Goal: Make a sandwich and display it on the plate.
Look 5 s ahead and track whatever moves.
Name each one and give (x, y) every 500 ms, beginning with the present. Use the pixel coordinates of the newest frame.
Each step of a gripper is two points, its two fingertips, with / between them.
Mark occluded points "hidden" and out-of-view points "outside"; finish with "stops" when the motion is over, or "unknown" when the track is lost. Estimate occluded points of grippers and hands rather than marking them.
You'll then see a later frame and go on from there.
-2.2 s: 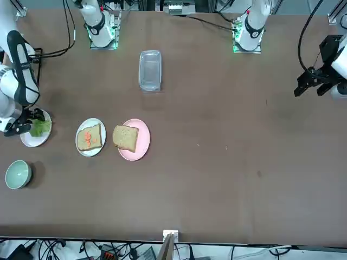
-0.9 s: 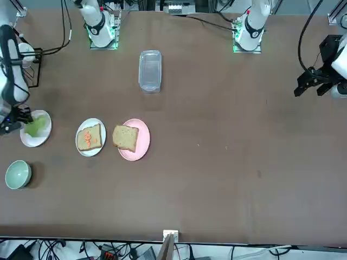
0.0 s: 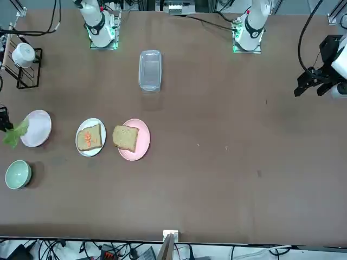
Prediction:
green lettuce leaf: (16, 134) (49, 141) (75, 141) (86, 138) stops
left gripper: (12, 128)/(10, 129) (44, 135)/(42, 137) (70, 134)/(69, 135) (85, 131)/(82, 133) (88, 130)/(86, 132) (86, 129)/(83, 131) (88, 130)/(85, 132) (90, 130)/(85, 133) (88, 130)/(82, 134) (81, 129)/(78, 135) (89, 133)/(87, 138)

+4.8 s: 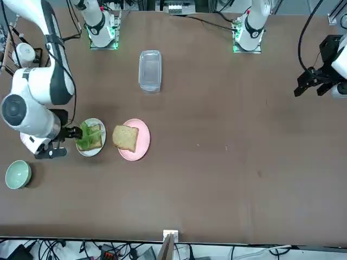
left gripper: (82, 132)/(79, 138) (97, 134)/(94, 139) (111, 137)/(109, 143) (115, 135)/(112, 140) (118, 135)/(114, 139) (119, 135)/(115, 139) (120, 135)/(116, 139) (120, 136)/(118, 138) (121, 136)/(120, 138) (120, 137)/(119, 139) (118, 139)/(117, 140)

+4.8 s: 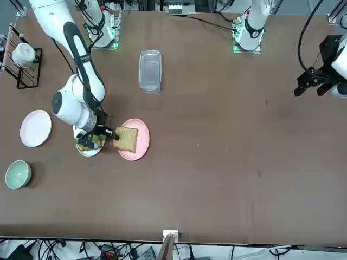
plain bread slice: (125, 139) (124, 143) (116, 141) (103, 135) (90, 129) (83, 127) (82, 129) stops
left gripper: (119, 138)/(118, 139) (118, 140)/(117, 141) (110, 137)/(108, 139) (96, 132)/(95, 134) (83, 127)/(82, 129) (75, 125)/(75, 127) (74, 127)/(73, 129) (75, 128)/(74, 130) stops

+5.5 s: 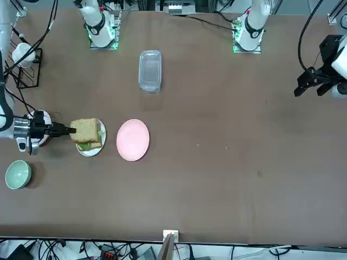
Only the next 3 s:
left gripper: (76, 130)/(76, 132) (75, 130)/(72, 136) (69, 132)/(66, 139) (55, 137)/(49, 146) (42, 141)/(30, 149) (34, 140)/(16, 147) (39, 126)/(17, 130)

